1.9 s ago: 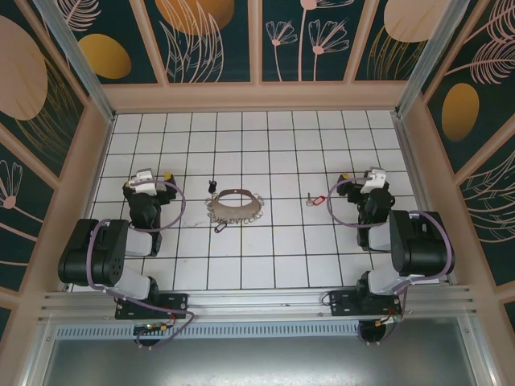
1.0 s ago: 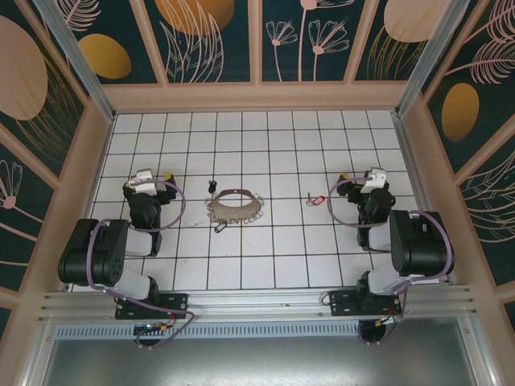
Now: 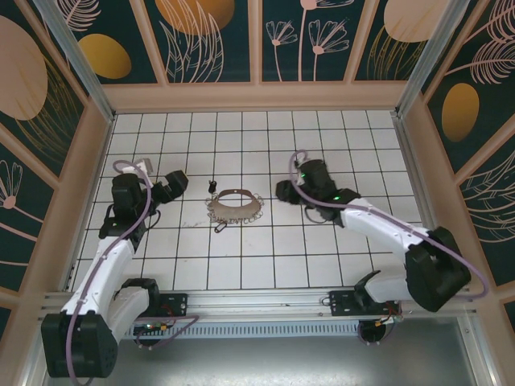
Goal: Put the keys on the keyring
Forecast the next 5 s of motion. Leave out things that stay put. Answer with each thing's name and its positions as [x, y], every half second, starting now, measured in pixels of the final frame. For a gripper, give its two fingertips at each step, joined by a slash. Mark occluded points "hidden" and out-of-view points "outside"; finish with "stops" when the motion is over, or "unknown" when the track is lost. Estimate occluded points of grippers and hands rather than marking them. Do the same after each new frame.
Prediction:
metal keyring holder with rings: [234, 207] [234, 207] [234, 207] [243, 206] [258, 203] stops
robot's left gripper: [160, 183]/[182, 174] [164, 199]/[187, 189] [166, 201]/[189, 190] [178, 203]/[199, 192] [191, 195]/[213, 187] [205, 182]/[228, 181] [206, 187]/[229, 187] [209, 188]/[229, 188] [210, 188]/[229, 188] [211, 188]/[229, 188] [216, 174]/[231, 177]
robot's right gripper: [279, 190]/[291, 189] [234, 206]/[243, 208] [244, 216]/[252, 219] [266, 203]/[273, 206] [299, 182]/[310, 186] [288, 202]/[292, 203] [279, 208]/[283, 209] [278, 209]/[282, 211] [277, 207]/[280, 208] [277, 204]/[277, 204] [274, 198]/[274, 198]

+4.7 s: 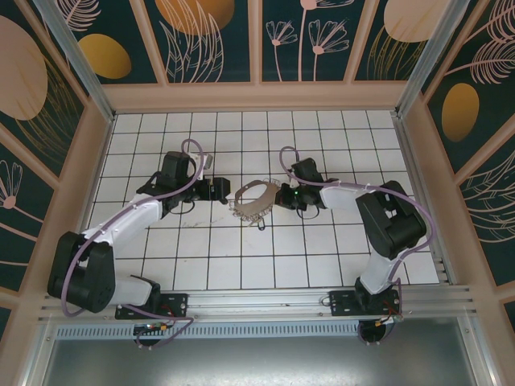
metal keyring holder with rings: [257, 201] [258, 204] [260, 207] [266, 209] [263, 218] [259, 216] [258, 215] [258, 215] [257, 216] [260, 219] [261, 223]
robot's left gripper: [213, 185]/[229, 186] [217, 175]/[234, 183] [227, 173]/[238, 188] [247, 192]/[250, 206] [254, 200]/[255, 211] [254, 205]/[255, 213] [254, 206]/[255, 214] [256, 207]/[256, 213] [257, 208]/[257, 209] [257, 211]/[257, 211] [258, 212]/[258, 213]
robot's right gripper: [277, 202]/[277, 202] [273, 192]/[273, 192] [270, 198]/[270, 198] [269, 202]/[269, 202] [262, 211]/[262, 211] [261, 209]/[261, 209] [258, 210]/[258, 210] [258, 209]/[258, 209] [260, 208]/[260, 208] [261, 212]/[261, 209] [267, 216]/[267, 208]

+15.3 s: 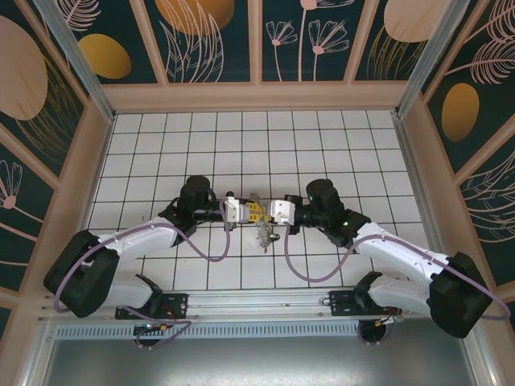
robot's right gripper: [265, 214]/[265, 213] [266, 214]/[266, 214] [268, 213]/[268, 213] [268, 212]/[268, 212] [268, 212]/[268, 212] [268, 214]/[268, 214] [267, 213]/[267, 213] [267, 214]/[267, 213] [268, 219]/[268, 214] [268, 217]/[268, 214] [298, 186]/[305, 179]

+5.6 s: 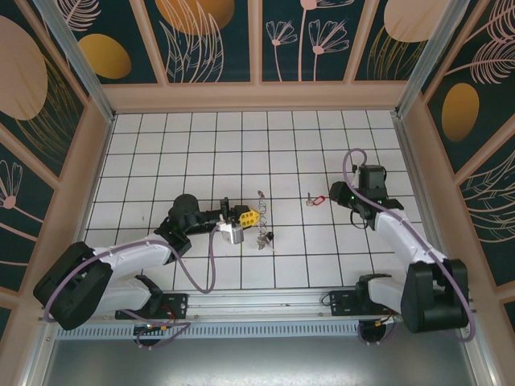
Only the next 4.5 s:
robot's right gripper: [334, 191]/[343, 194] [320, 194]/[327, 195] [310, 194]/[316, 194] [308, 202]/[315, 201] [306, 205]/[311, 204] [302, 201]/[311, 203] [305, 207]/[313, 209] [309, 207]/[311, 207] stops

